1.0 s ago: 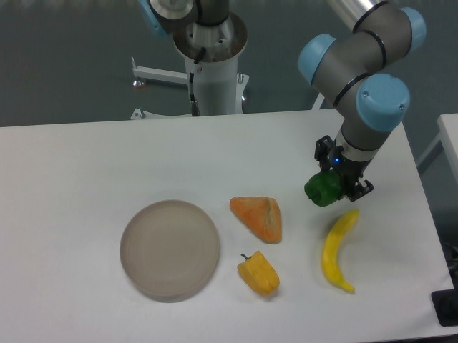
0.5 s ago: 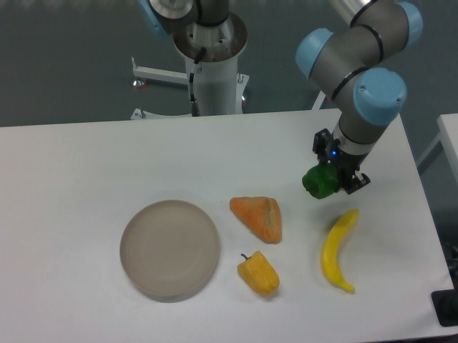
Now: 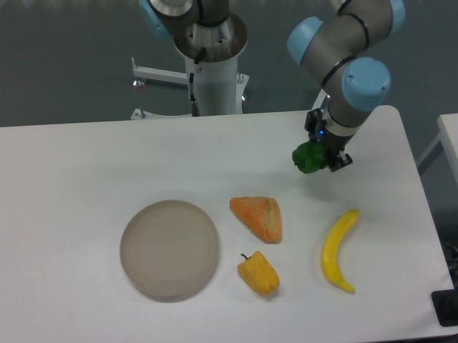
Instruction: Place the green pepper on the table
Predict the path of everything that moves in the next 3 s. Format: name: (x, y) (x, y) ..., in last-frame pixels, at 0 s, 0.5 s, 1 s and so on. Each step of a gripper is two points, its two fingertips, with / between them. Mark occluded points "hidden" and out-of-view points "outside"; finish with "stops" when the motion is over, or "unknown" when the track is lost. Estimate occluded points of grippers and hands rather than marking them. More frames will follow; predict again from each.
green bell pepper: (308, 157) (315, 148) (327, 149) (331, 156) stops
gripper: (319, 158)/(316, 154) (324, 152)/(322, 148) (344, 159)/(331, 136) (350, 164)/(331, 136) (338, 201)/(311, 172) (341, 218)/(311, 191) (334, 217)/(304, 189)

